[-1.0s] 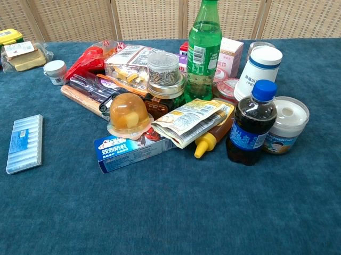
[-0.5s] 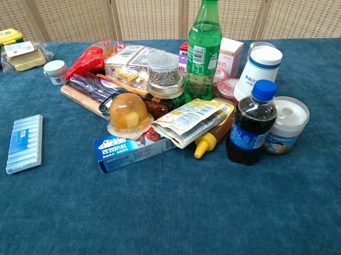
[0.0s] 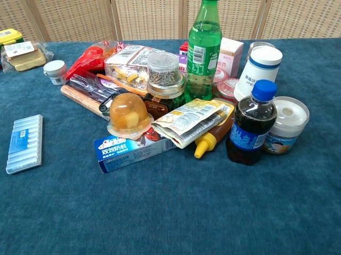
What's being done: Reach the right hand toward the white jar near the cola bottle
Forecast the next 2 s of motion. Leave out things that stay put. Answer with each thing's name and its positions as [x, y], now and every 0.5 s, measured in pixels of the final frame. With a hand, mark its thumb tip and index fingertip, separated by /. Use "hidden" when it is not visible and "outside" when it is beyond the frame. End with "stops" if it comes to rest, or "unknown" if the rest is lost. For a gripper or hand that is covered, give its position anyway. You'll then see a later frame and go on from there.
right robot hand: outside [319, 140]/[304, 73] [301, 142]/[287, 77] [289, 140]/[278, 75] [283, 132]/[275, 90]

